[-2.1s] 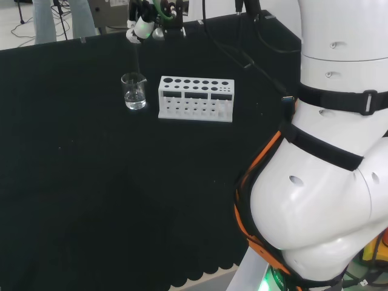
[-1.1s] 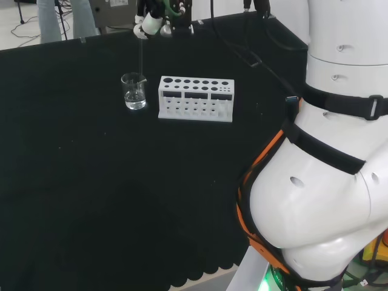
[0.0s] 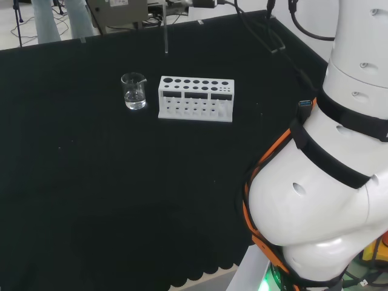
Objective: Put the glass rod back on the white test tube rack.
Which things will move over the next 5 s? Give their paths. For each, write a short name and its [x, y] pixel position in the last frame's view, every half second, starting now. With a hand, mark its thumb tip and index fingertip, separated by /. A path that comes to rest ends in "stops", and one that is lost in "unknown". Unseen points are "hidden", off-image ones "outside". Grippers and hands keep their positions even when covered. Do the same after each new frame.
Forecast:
glass rod: [164, 10] [181, 11] [198, 11] [213, 11] [221, 14] [226, 11] [233, 15] [233, 16] [228, 24] [224, 36] [229, 39]
five-fingered robot hand: outside outside outside [212, 3]/[209, 0] [221, 5]/[218, 2] [225, 3]/[222, 0] [232, 7]/[229, 2] [232, 10]/[229, 5] [227, 16]/[224, 12] [222, 26]/[219, 21] [227, 29]/[224, 24]

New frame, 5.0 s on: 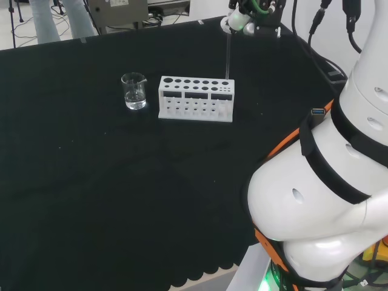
glass rod: [229, 39] [227, 39] [226, 41] [227, 44] [227, 47] [226, 52] [224, 56] [224, 62] stops
five-fingered robot hand: [227, 29]/[224, 24] [226, 29]/[223, 24] [225, 30]/[222, 26] [225, 34]/[222, 29] [226, 38]/[223, 32] [224, 42]/[221, 36] [222, 46]/[219, 41] [223, 53]/[221, 47] [222, 51]/[220, 46] stops

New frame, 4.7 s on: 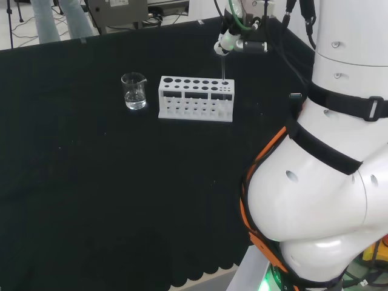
glass rod: [223, 61] [223, 61] [223, 61] [224, 61] [225, 62] [224, 64] [225, 67] [225, 69] stops
five-fingered robot hand: [220, 51]/[218, 46] [219, 50]/[217, 45] [219, 49]/[217, 45] [220, 48]/[218, 43] [221, 47]/[219, 42] [221, 48]/[219, 42] [221, 48]/[221, 41] [222, 48]/[222, 41] [224, 48]/[223, 32] [224, 45]/[224, 25] [225, 41]/[225, 21]

